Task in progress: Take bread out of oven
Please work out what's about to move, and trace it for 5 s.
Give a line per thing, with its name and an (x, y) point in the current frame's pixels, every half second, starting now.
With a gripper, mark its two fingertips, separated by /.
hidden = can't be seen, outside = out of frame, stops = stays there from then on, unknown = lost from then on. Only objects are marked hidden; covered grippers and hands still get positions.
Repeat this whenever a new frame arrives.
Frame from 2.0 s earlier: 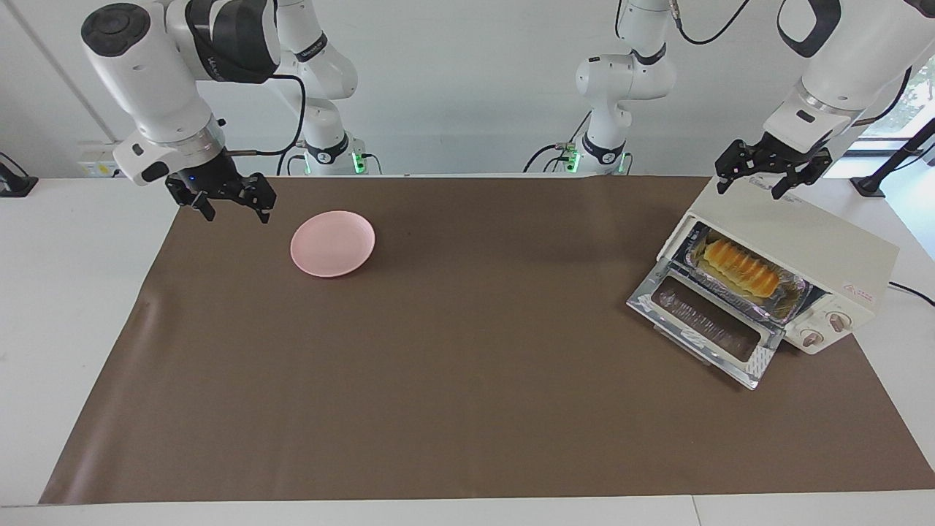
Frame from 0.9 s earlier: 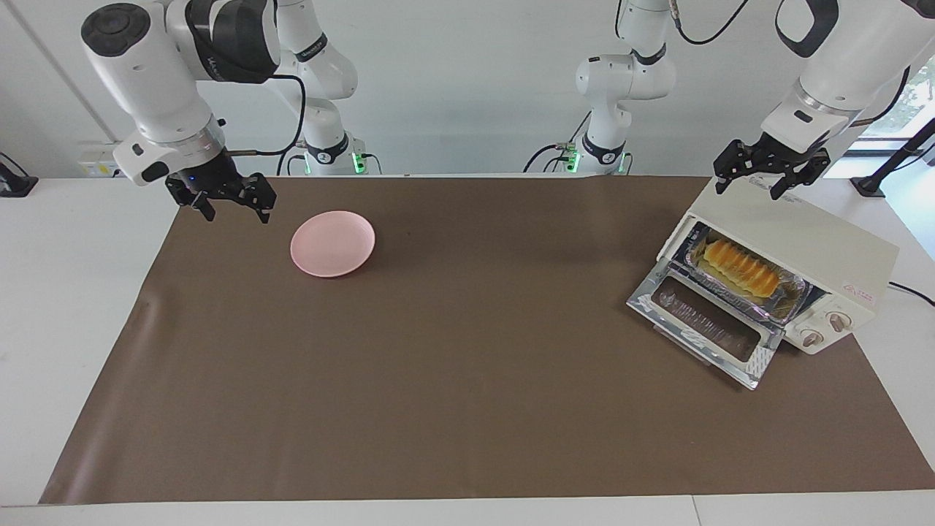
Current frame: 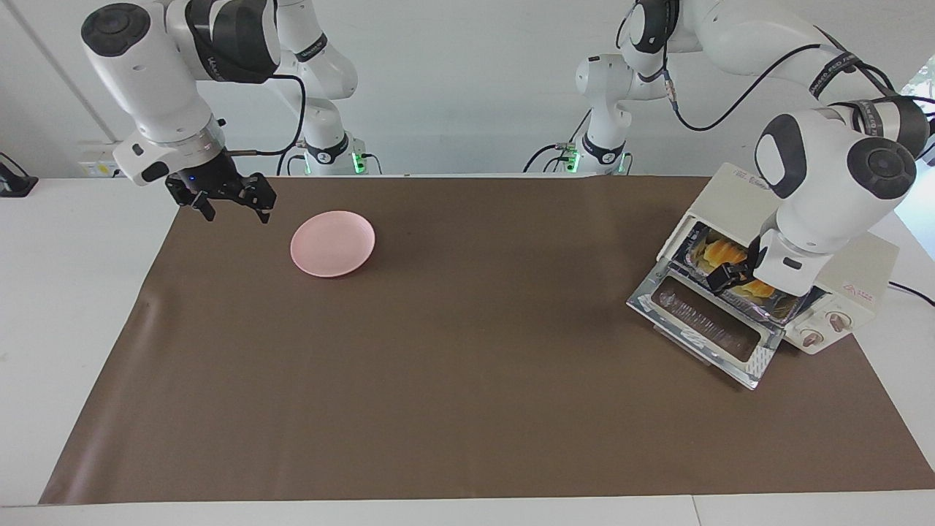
ridged yellow bread loaf: (741, 267) (741, 267) (741, 267) (741, 267) (741, 267) (739, 271) (739, 276) (742, 299) (699, 313) (583, 296) (509, 286)
aluminium foil tray: (742, 275) (742, 275) (742, 275) (742, 275) (742, 275) (744, 279) (745, 285) (744, 302) (699, 315) (582, 299) (507, 290)
robot's left gripper: (718, 290)/(764, 279) (719, 310)/(759, 290) (712, 310)/(745, 287) (706, 318)/(736, 294) (715, 318)/(738, 299) (717, 316)/(735, 302) (728, 309)/(729, 309) (724, 327)/(725, 326) (621, 346)/(622, 346) (509, 318)/(510, 318) (459, 305)/(460, 305)

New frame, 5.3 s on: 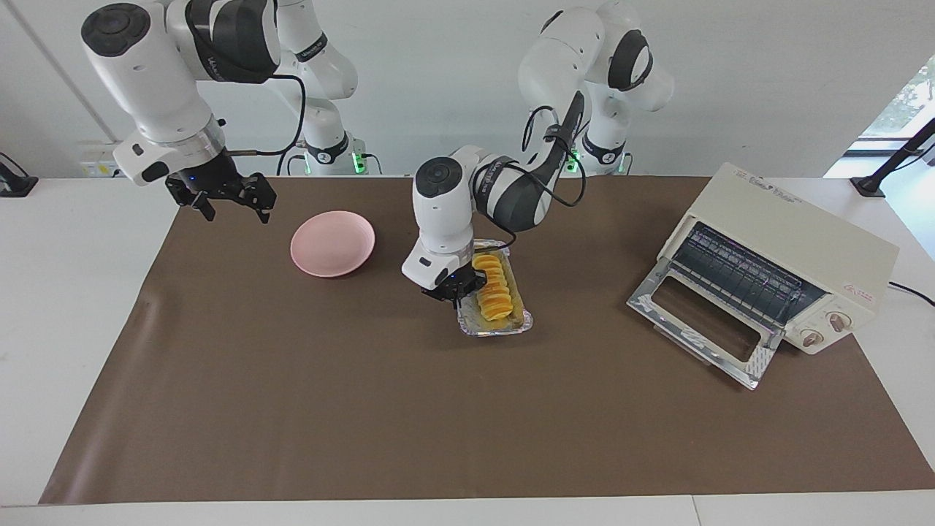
ridged yellow bread loaf: (492, 286) (461, 277) (457, 279) stops
aluminium foil tray: (491, 289) (452, 278) (448, 280) stops
robot's left gripper: (450, 304)/(451, 304) (423, 288)/(424, 288) (418, 291)/(419, 291) (407, 296)/(433, 294) (428, 306)/(471, 299) (577, 296)/(626, 290) (658, 256)/(708, 256) (688, 218)/(735, 218) stops
robot's right gripper: (214, 217)/(264, 219) (214, 217)/(264, 219) (214, 217)/(264, 219) (214, 217)/(264, 219) (214, 217)/(264, 219) (214, 217)/(264, 219) (212, 216)/(263, 219) (261, 242)/(311, 237) (343, 287)/(385, 279) (386, 286)/(425, 280) (404, 289)/(430, 287)

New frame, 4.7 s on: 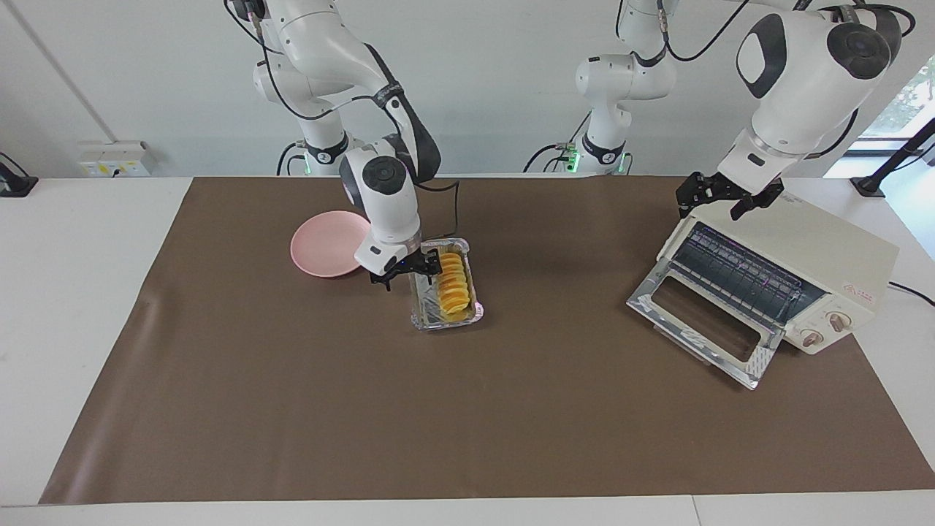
ridged yellow bread loaf: (453, 283) (455, 284) (442, 296) (393, 319) (322, 327) (340, 325) stops
aluminium foil tray: (443, 283) (445, 284) (432, 295) (382, 316) (307, 325) (325, 324) stops
robot's right gripper: (390, 288)/(428, 283) (414, 287)/(428, 286) (403, 297)/(404, 297) (308, 327)/(309, 327) (281, 327)/(282, 327) (305, 326)/(305, 326) (287, 327)/(313, 323) (295, 320)/(338, 315) (313, 325)/(353, 321) (318, 325)/(353, 322) (324, 325)/(349, 323)

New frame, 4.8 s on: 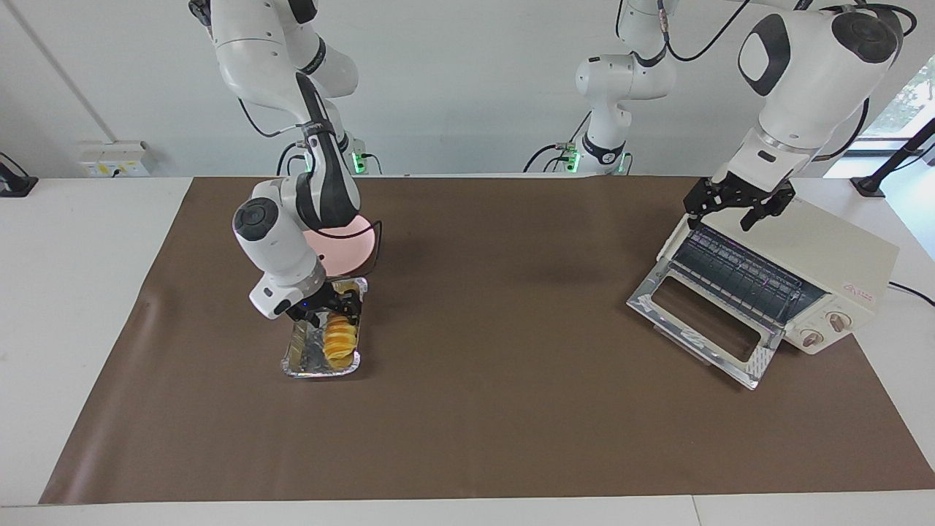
ridged yellow bread loaf: (340, 326) (336, 327) (315, 297) (311, 232) (319, 236) (329, 243) (338, 251) stops
robot's right gripper: (321, 325)/(351, 322) (332, 326)/(339, 325) (312, 291)/(316, 290) (310, 227)/(314, 226) (322, 230)/(325, 229) (335, 248)/(338, 248) (314, 248)/(342, 245) (246, 214)/(291, 214) (198, 178)/(248, 180) (177, 181)/(230, 184) (172, 181)/(224, 185)

